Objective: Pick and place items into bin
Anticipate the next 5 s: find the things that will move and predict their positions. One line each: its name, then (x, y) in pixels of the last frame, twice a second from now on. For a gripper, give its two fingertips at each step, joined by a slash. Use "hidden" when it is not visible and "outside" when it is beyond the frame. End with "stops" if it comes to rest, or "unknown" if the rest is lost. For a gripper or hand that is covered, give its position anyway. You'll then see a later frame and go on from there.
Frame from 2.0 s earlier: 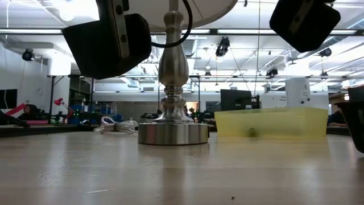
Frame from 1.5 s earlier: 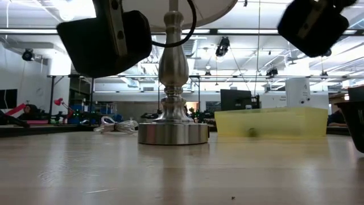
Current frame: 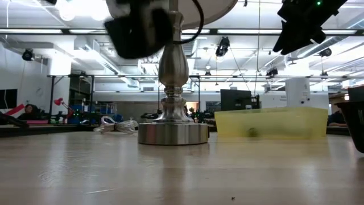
robot's left gripper: outside outside outside outside outside (88, 7)/(88, 7) (86, 20)/(86, 20) (86, 18)/(86, 18) (87, 26)/(87, 26) (84, 29)/(84, 29) (89, 40)/(89, 39)
robot's right gripper: (273, 53)/(280, 56) (275, 50)/(281, 52) (275, 49)/(281, 52) (275, 48)/(281, 51) (275, 48)/(282, 51) (266, 39)/(273, 43) (242, 36)/(245, 43) (262, 33)/(262, 33) (283, 39)/(283, 40) (288, 47)/(288, 47) (285, 50)/(285, 50)

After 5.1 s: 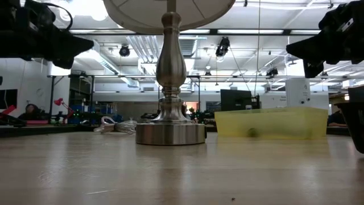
robot's left gripper: (92, 46)/(92, 46) (90, 56)/(90, 56) (84, 46)/(84, 46) (85, 46)/(85, 46) (86, 51)/(86, 51) stops

